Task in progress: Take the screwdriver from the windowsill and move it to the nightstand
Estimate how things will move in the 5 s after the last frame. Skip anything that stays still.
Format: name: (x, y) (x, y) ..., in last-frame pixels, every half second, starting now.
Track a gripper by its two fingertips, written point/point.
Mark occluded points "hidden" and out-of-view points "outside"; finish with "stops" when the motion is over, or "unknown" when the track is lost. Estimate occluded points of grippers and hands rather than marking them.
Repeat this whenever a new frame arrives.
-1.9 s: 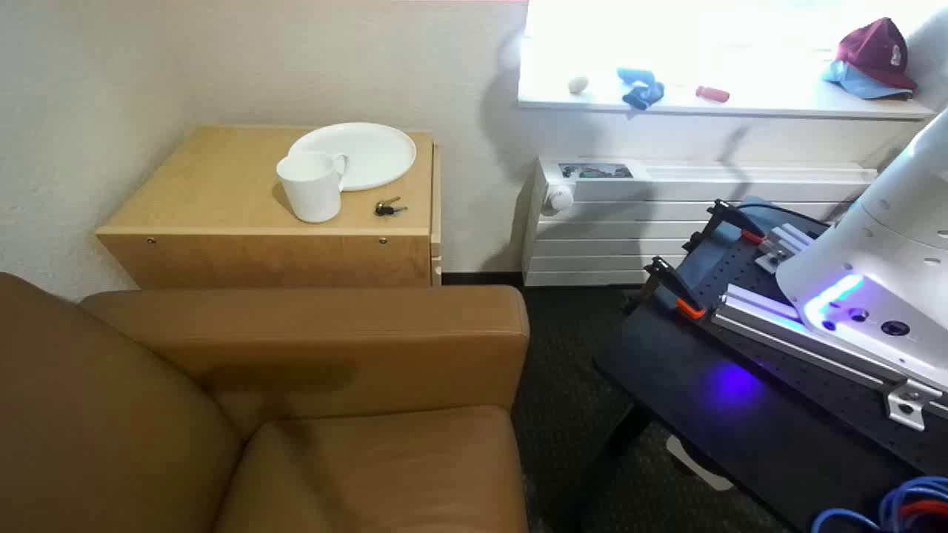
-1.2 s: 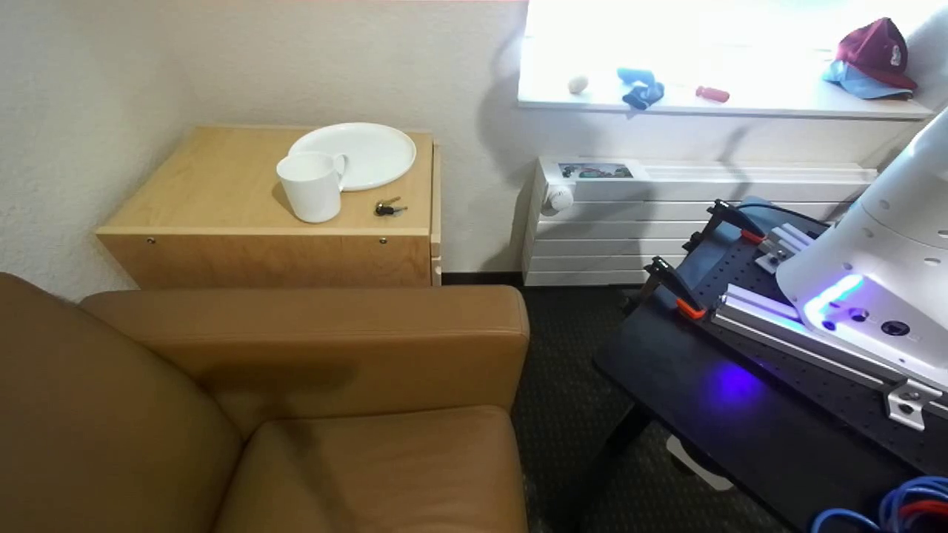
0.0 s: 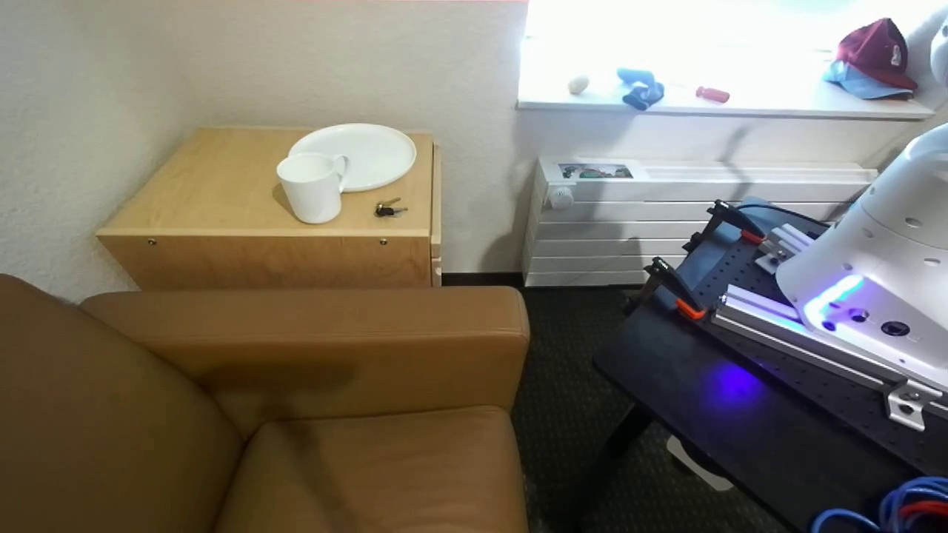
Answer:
gripper: outside (761, 12)/(718, 23) (771, 10)/(730, 27) (752, 19)/(715, 35) (742, 43)/(713, 57) (727, 58)/(702, 69) (734, 59)/(716, 69) (732, 63)/(714, 74) (726, 83)/(704, 94) (725, 86)/(700, 97) (717, 92)/(702, 98)

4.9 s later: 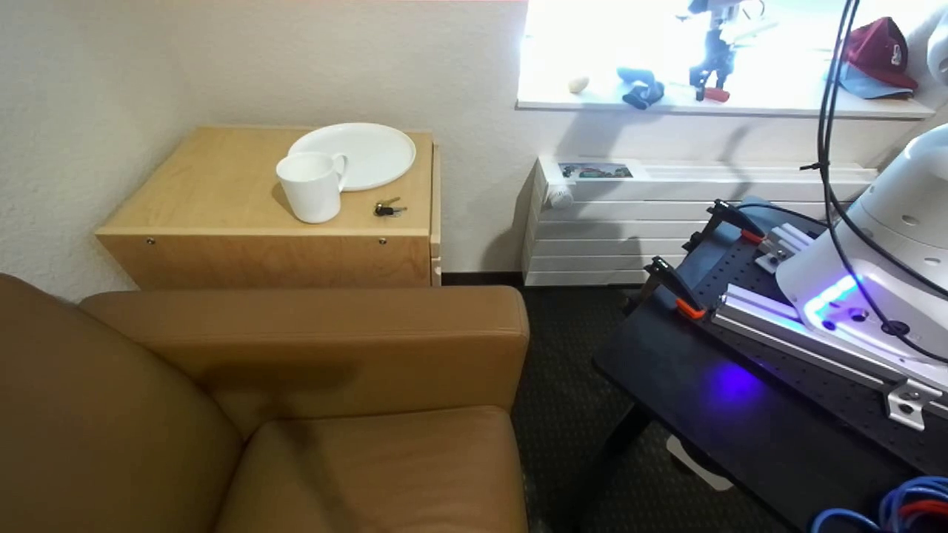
red-handled screwdriver: (701, 92) (702, 91) (697, 74) (716, 45) (739, 30) (730, 37) (711, 63) (714, 73) (672, 94) (632, 114) (586, 135)
gripper: (718, 91)/(702, 98) (716, 95)/(707, 99) (708, 86)/(700, 87) (732, 52)/(729, 54) (757, 31)/(760, 33) (751, 39)/(756, 41) (716, 66)/(726, 68) (726, 69)/(741, 72) (687, 87)/(703, 90) (618, 109)/(638, 112) (605, 109)/(624, 114)

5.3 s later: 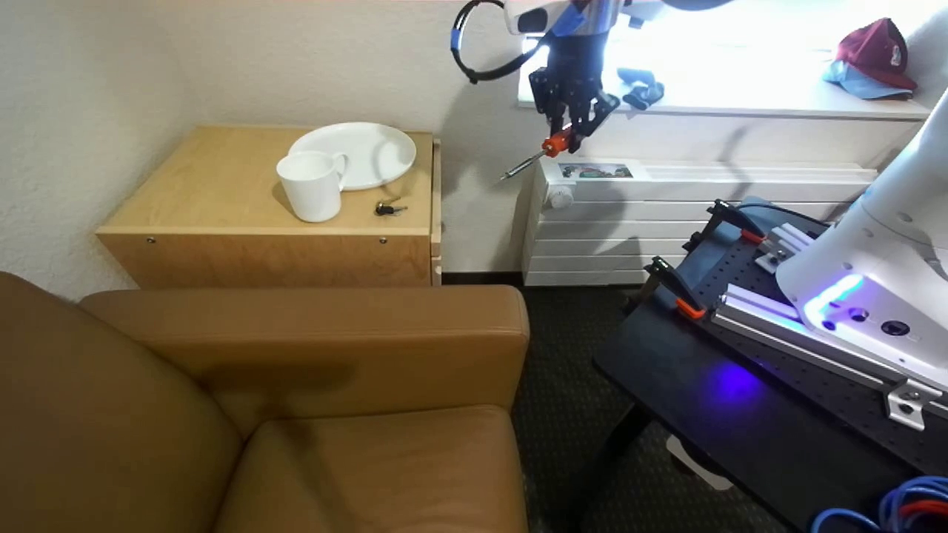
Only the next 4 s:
red-handled screwdriver: (542, 152) (506, 164) (464, 175) (427, 181) (417, 188) (407, 201) (394, 207) stops
gripper: (556, 138)/(572, 146) (518, 153)/(533, 162) (493, 164)/(507, 174) (439, 171)/(450, 183) (441, 175)/(452, 187) (426, 190)/(438, 200) (405, 190)/(416, 201) (403, 190)/(415, 201) (397, 185)/(418, 207)

